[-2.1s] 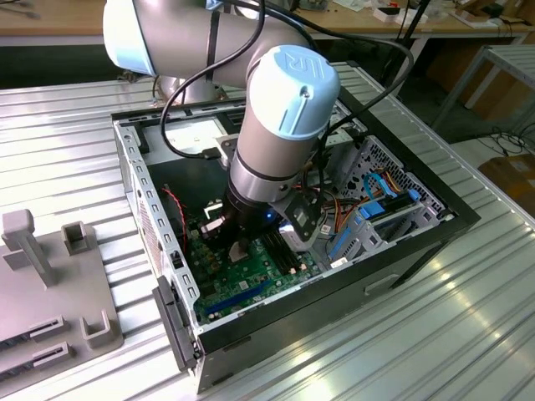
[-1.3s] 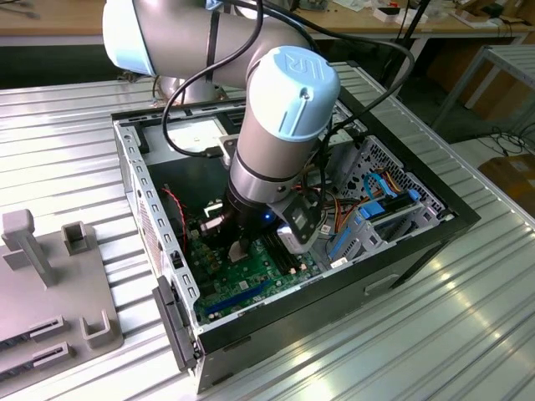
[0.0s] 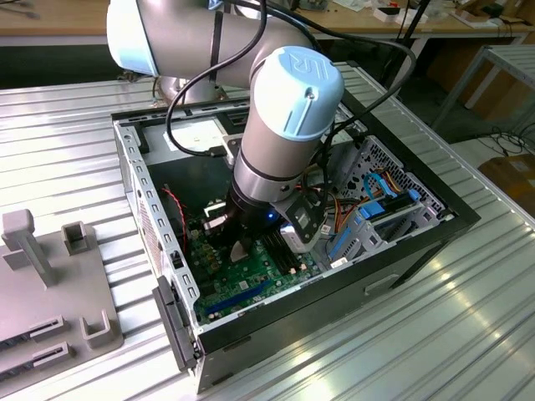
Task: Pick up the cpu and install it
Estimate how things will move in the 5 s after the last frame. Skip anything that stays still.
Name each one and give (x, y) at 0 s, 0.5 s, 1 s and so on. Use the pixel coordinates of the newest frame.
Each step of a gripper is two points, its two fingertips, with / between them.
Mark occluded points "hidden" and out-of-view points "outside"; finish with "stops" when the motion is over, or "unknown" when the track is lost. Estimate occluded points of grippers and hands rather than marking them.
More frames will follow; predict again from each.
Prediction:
gripper: (246, 246)/(227, 252) (247, 246)/(228, 251) (248, 247)/(228, 250) (249, 247)/(228, 249) (249, 247)/(229, 249) (249, 245)/(229, 247) (248, 244)/(228, 247) (247, 243)/(228, 248) (249, 246)/(229, 252) (251, 251)/(232, 257) (254, 256)/(234, 262)

